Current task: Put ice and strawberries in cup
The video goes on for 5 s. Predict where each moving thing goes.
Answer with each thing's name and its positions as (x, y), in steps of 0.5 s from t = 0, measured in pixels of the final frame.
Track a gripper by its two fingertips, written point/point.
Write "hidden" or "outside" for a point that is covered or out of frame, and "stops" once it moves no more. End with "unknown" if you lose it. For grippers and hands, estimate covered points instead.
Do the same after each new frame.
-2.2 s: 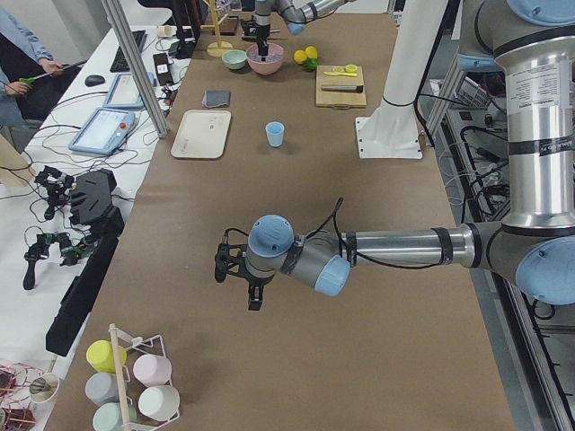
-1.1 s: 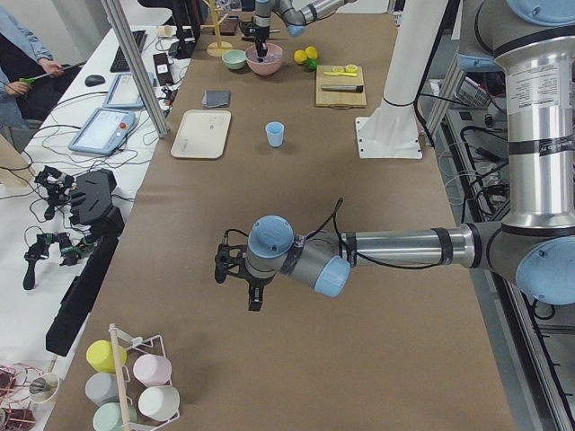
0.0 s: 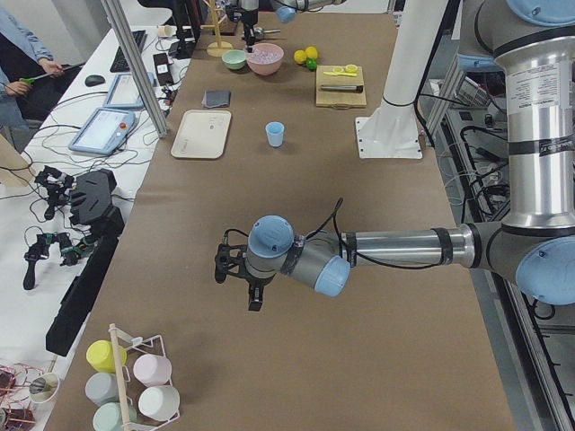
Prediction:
clear ice cube: (250, 49) (254, 63) (258, 77) (262, 91) (270, 105) (275, 116) (275, 123) (275, 127) hidden hidden hidden
right gripper: (250, 50)/(250, 48) (254, 64)/(254, 62) (258, 78)/(258, 76) (262, 92)/(262, 90) (270, 107)/(270, 103) (275, 118)/(275, 114) (274, 124)/(275, 121) (272, 125)/(273, 122) (267, 119)/(267, 115) (257, 101)/(257, 98) (235, 50)/(236, 47)

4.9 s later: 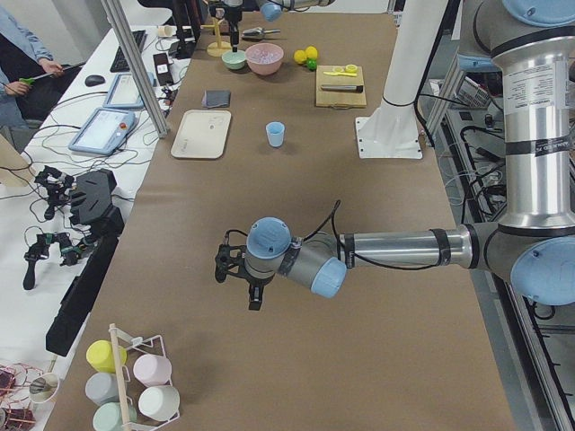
red strawberry: hidden hidden hidden hidden (250, 247) (250, 247) (250, 247) (249, 242) (241, 205) (238, 172) (253, 149)
left gripper: (254, 310)/(255, 304) (253, 300)/(254, 295) (252, 289)/(253, 284) (245, 266)/(247, 260) (240, 246)/(242, 241) (242, 249)/(244, 243) (244, 251)/(246, 246) (245, 248)/(247, 243) (238, 210)/(239, 206) (236, 176)/(237, 173) (252, 153)/(253, 149)
right gripper: (234, 52)/(235, 49) (242, 35)/(242, 33) (249, 20)/(249, 17) (262, 18)/(262, 16) (272, 17)/(272, 14) stops

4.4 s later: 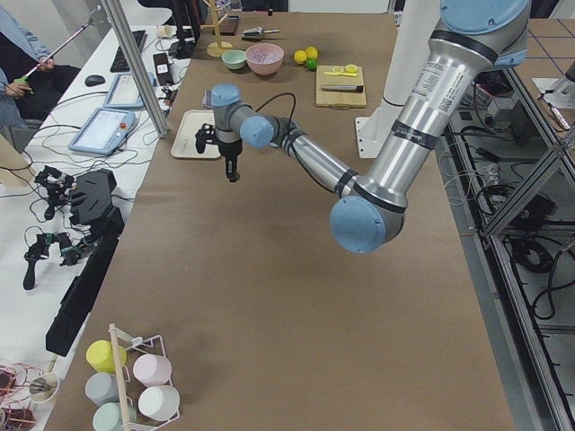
red strawberry: (234, 177) (250, 154) (265, 132) hidden hidden hidden hidden hidden hidden hidden hidden
left gripper: (233, 181)/(234, 178) (248, 158)/(249, 154) (264, 135)/(265, 131) (272, 126)/(273, 122) (273, 129)/(273, 126) (274, 133)/(274, 129) (258, 170)/(258, 166) (237, 216)/(238, 212) (230, 267)/(231, 262) (251, 328)/(252, 321) (257, 332)/(258, 326)
right gripper: (270, 16)/(270, 13) (269, 16)/(269, 13) (268, 15)/(268, 13) (268, 15)/(268, 12) (267, 14)/(267, 11) (267, 13)/(267, 10) outside outside outside (254, 17)/(254, 14) (255, 15)/(255, 12)

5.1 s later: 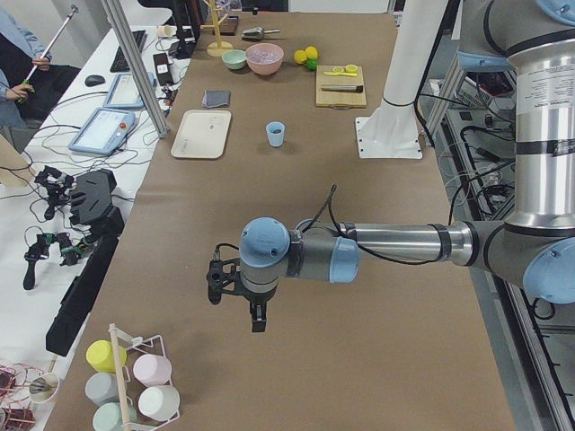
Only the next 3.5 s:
left gripper: (258, 332)/(259, 326) (259, 329)/(260, 323) (260, 326)/(261, 320) (265, 333)/(266, 327) (268, 336)/(269, 330) (269, 337)/(270, 332) (266, 335)/(267, 329) (262, 331)/(263, 326)

